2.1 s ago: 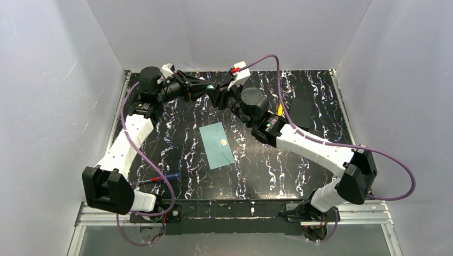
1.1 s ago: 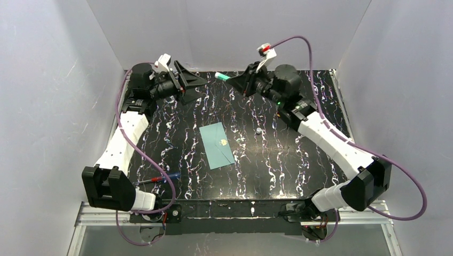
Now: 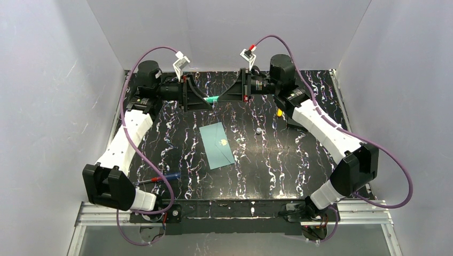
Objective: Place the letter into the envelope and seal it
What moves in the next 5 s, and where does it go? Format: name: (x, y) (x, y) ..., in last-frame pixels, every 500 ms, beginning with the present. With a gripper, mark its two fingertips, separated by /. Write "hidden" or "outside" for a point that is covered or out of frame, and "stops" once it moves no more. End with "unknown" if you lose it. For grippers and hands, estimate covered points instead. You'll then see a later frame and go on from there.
green glue stick: (211, 99) (212, 101) (217, 98) (213, 110) (211, 113) (211, 115) (212, 115) (212, 115) (211, 116) (207, 115) (188, 122)
small white cap: (259, 131) (259, 131) (259, 131) (259, 131) (259, 131) (259, 131) (257, 131) (245, 135) (235, 138) (235, 139) hidden
robot's left gripper: (213, 104)/(212, 107) (213, 105)/(213, 106) (213, 101)/(214, 102) (208, 117)/(209, 117) (208, 118)/(210, 118) (208, 118)/(210, 118) (208, 119)/(210, 119) (208, 119)/(210, 119) (208, 120)/(210, 120) (204, 119)/(206, 119) (187, 126)/(190, 125)
robot's right gripper: (218, 99)/(219, 99) (218, 101)/(218, 101) (222, 91)/(231, 92) (251, 115)/(264, 117) (255, 131)/(263, 131) (256, 128)/(259, 128) (255, 129)/(257, 129) (243, 133)/(243, 133) (238, 132)/(242, 134) (233, 129)/(241, 127) (234, 140)/(237, 131)

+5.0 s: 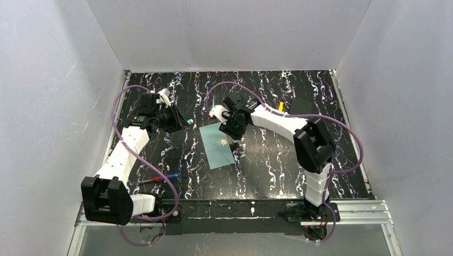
green glue stick: (188, 122) (186, 123) (185, 123) (186, 124) (188, 126) (190, 126) (192, 125) (193, 130) (193, 135) (193, 139) (194, 140)
robot's left gripper: (187, 126)/(189, 125) (185, 127)/(188, 126) (184, 127)/(186, 126) (185, 128)/(187, 126) (186, 130)/(188, 128) (188, 130)/(190, 128) (191, 128)/(192, 126) (191, 135)/(193, 134) (192, 138)/(194, 137) (191, 143)/(193, 142) (192, 144)/(194, 142)
robot's right gripper: (234, 140)/(237, 131) (235, 147)/(236, 139) (233, 146)/(234, 137) (233, 140)/(234, 136) (229, 123)/(232, 120) (224, 116)/(227, 114) (225, 121)/(229, 119) (225, 131)/(229, 128) (225, 141)/(238, 133) (213, 122)/(229, 116) (225, 129)/(237, 126)

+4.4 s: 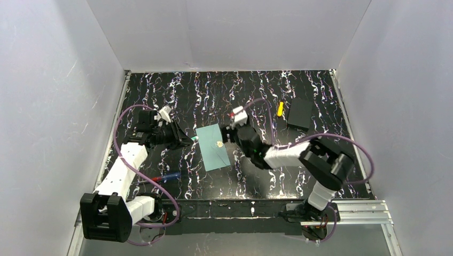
green glue stick: (193, 139) (194, 140) (195, 140) (195, 139) (196, 139) (198, 136) (208, 114) (211, 109) (212, 109) (211, 111) (212, 115)
small white cap: (229, 134) (229, 134) (229, 134) (229, 134) (229, 134) (229, 134) (224, 108) (222, 104) (219, 108) (217, 108) (219, 115)
robot's left gripper: (191, 143)/(193, 142) (192, 143)/(194, 142) (192, 144)/(194, 143) (193, 143)/(195, 142) (194, 143)/(195, 141) (195, 141)/(197, 140) (204, 116)/(205, 116) (207, 113)/(208, 114) (208, 113)/(208, 114) (208, 115)/(208, 116) (211, 117)/(211, 119)
robot's right gripper: (221, 128)/(236, 122) (218, 123)/(232, 120) (224, 129)/(236, 126) (226, 134)/(235, 131) (228, 135)/(233, 133) (228, 134)/(232, 133) (227, 101)/(229, 102) (224, 103)/(225, 104) (221, 107)/(222, 107) (219, 107)/(220, 108) (219, 115)/(219, 116)

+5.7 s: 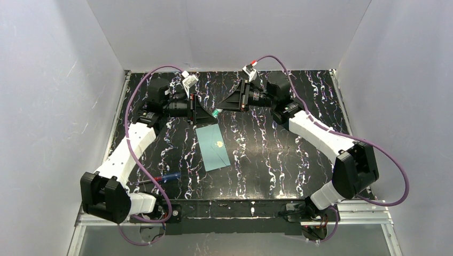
green glue stick: (216, 113) (217, 113) (219, 111) (219, 116) (218, 117) (216, 118) (213, 118) (209, 119) (211, 122) (240, 134) (241, 143)
small white cap: hidden hidden hidden (223, 112) (223, 114) (221, 114) (217, 112) (214, 110) (216, 112) (243, 124) hidden
robot's left gripper: (218, 119)/(218, 120) (218, 118)/(219, 118) (221, 117)/(222, 117) (219, 123)/(219, 124) (218, 124)/(218, 125) (217, 120)/(218, 120) (217, 116)/(218, 116) (216, 113)/(217, 113) (214, 117)/(215, 116) (243, 131)/(245, 131) (242, 139)/(246, 140)
robot's right gripper: (216, 107)/(217, 108) (216, 109)/(218, 109) (222, 104)/(225, 107) (224, 103)/(229, 109) (219, 112)/(221, 114) (217, 111)/(218, 112) (215, 109)/(216, 110) (212, 108)/(214, 109) (233, 90)/(240, 99) (259, 115)/(273, 123) (270, 118)/(285, 126)

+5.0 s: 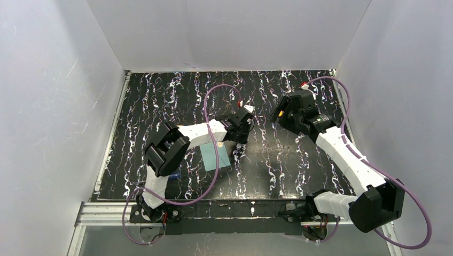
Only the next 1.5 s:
robot's left gripper: (243, 139)/(246, 140) (238, 141)/(247, 144) (221, 117)/(241, 122) (143, 111)/(169, 111)
robot's right gripper: (269, 118)/(284, 126) (271, 120)/(286, 128) (274, 110)/(292, 119) (292, 105)/(314, 113)

